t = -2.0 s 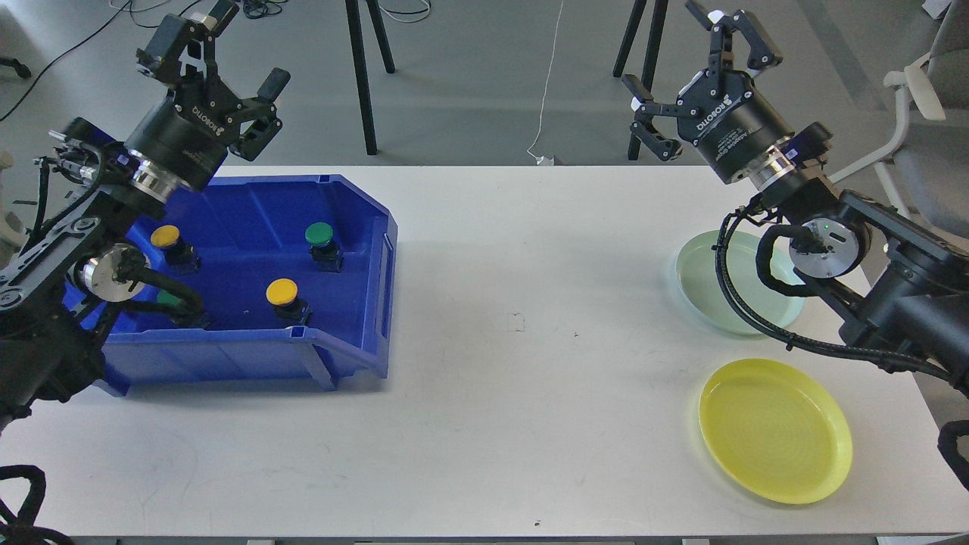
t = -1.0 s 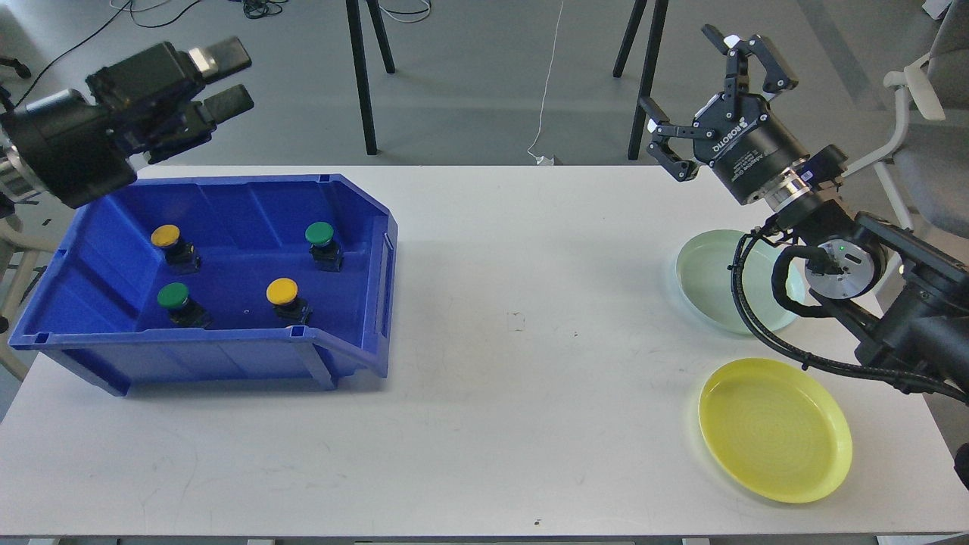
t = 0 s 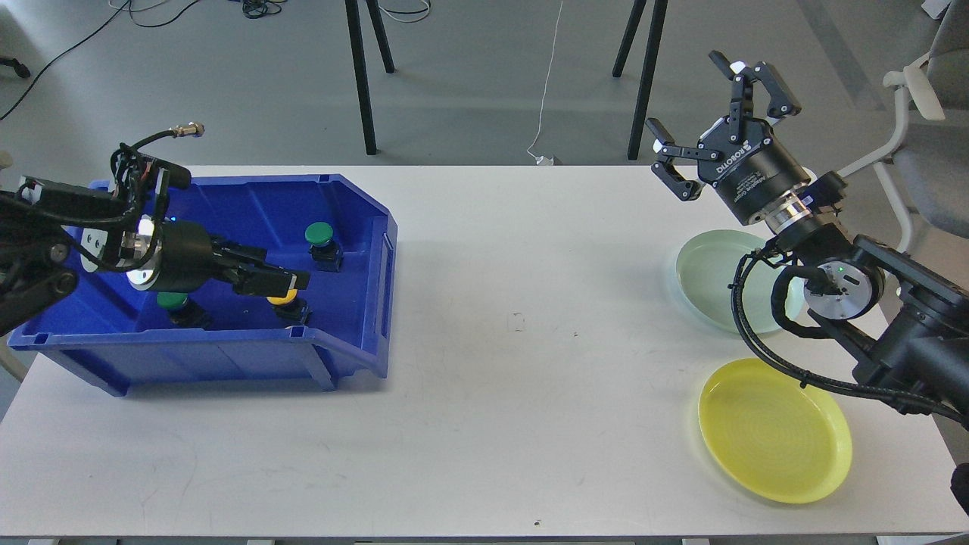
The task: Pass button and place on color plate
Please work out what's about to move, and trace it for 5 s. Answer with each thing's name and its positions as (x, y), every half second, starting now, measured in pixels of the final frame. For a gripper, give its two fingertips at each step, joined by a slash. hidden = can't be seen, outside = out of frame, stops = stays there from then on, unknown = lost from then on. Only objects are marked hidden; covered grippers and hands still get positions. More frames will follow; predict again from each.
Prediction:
yellow push button: (288, 301) (288, 301) (288, 301) (288, 301) (286, 300) (276, 9) (514, 148) (519, 180) (510, 188) (508, 192) (533, 199)
robot's left gripper: (303, 283)/(262, 264) (313, 288)/(271, 271) (310, 290)/(267, 274) (302, 304)/(263, 289) (285, 298)/(284, 298) outside (502, 143)/(502, 145) (502, 182)/(501, 184) (497, 186)/(497, 188) (496, 184)/(496, 187) (494, 166)/(488, 205)
robot's right gripper: (713, 55)/(654, 116) (716, 59)/(657, 119) (727, 63)/(666, 122) (730, 67)/(669, 125) (738, 74)/(675, 130) (801, 14)/(719, 69) (646, 92)/(597, 156) (560, 130)/(519, 193) (513, 160)/(489, 203) (508, 177)/(508, 177) (516, 180)/(516, 180)

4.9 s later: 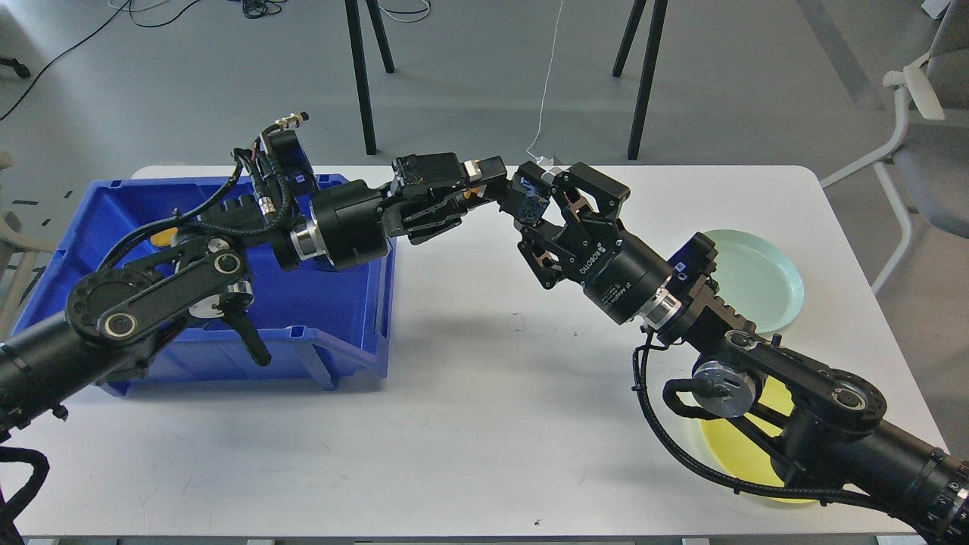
yellow push button: (510, 192) (647, 231) (777, 382) (805, 410) (777, 454) stops
robot's left gripper: (493, 167)/(486, 205) (492, 165)/(486, 204) (489, 164)/(483, 204) (489, 166)/(483, 206) (319, 113)/(300, 138) (218, 270)/(175, 250) (197, 280)/(152, 260) (197, 287)/(153, 268) (197, 295)/(154, 277) stops
robot's right gripper: (514, 178)/(514, 179) (645, 218)/(645, 218) (787, 369)/(787, 370) (827, 378)/(824, 426) (877, 313)/(868, 362) (928, 187)/(863, 244) (924, 197)/(860, 254) (921, 203)/(858, 260) (920, 212)/(859, 268) stops

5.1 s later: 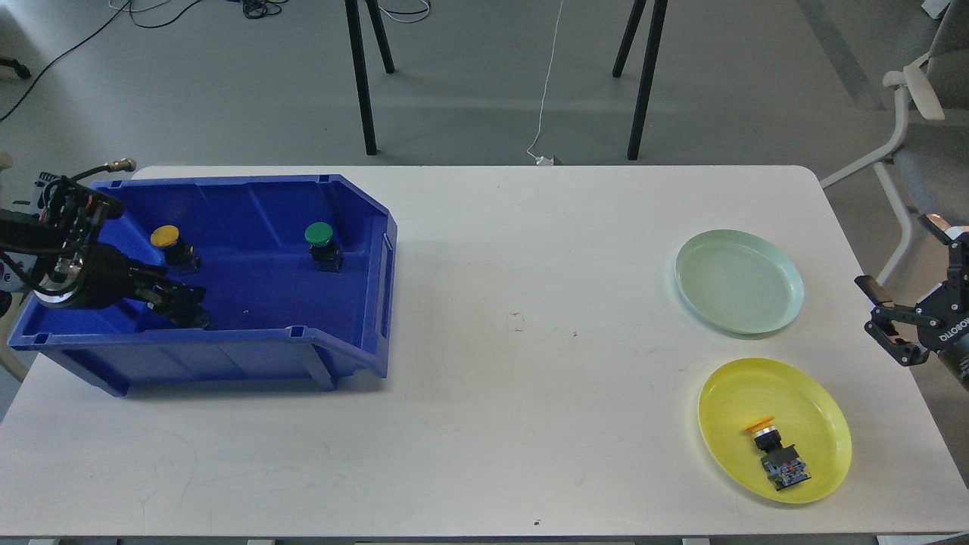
green push button: (182, 306) (182, 306) (182, 306) (182, 306) (184, 306) (185, 306) (186, 307) (206, 158) (342, 67) (457, 190) (461, 193)
robot's left gripper: (198, 295)/(154, 277) (199, 295)/(154, 276) (203, 295)/(159, 276) (201, 299)/(156, 280) (206, 306)/(164, 286) (202, 305)/(167, 291) (190, 302)/(183, 299) (192, 166)/(185, 165) (363, 72)/(361, 78) (446, 183)/(444, 189) (446, 183)/(446, 190)
robot's right gripper: (925, 217)/(864, 273) (924, 224)/(863, 280) (927, 231)/(867, 286) (927, 231)/(867, 287) (927, 231)/(867, 287) (926, 232)/(866, 287) (927, 233)/(867, 288) (928, 231)/(867, 286) (828, 122)/(771, 182) (548, 146)/(535, 196) (488, 178)/(482, 226)

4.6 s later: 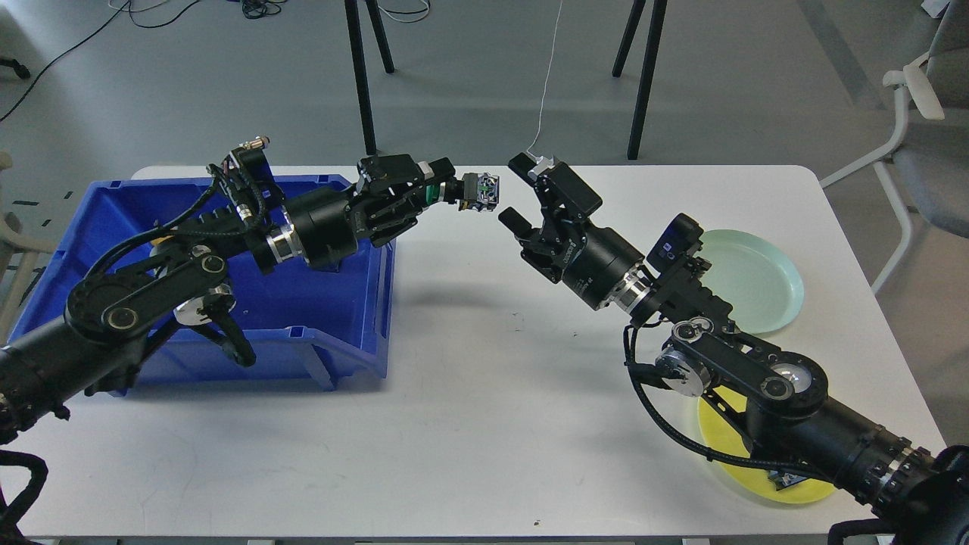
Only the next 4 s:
green push button: (462, 192) (460, 193) (459, 194) (457, 195) (456, 196) (457, 197) (587, 192) (728, 232) (775, 276)
robot's left gripper: (448, 183)/(447, 189) (446, 184)/(445, 191) (446, 185)/(445, 192) (444, 186)/(443, 194) (442, 187)/(441, 194) (439, 170)/(435, 211) (434, 163)/(433, 206) stops
robot's right gripper: (515, 161)/(505, 210) (480, 174)/(475, 222) (489, 156)/(485, 203) (476, 163)/(473, 199) (461, 196)/(461, 197) (465, 195)/(465, 196) (547, 164)/(547, 164) (776, 266)/(774, 271) (790, 258)/(777, 291)

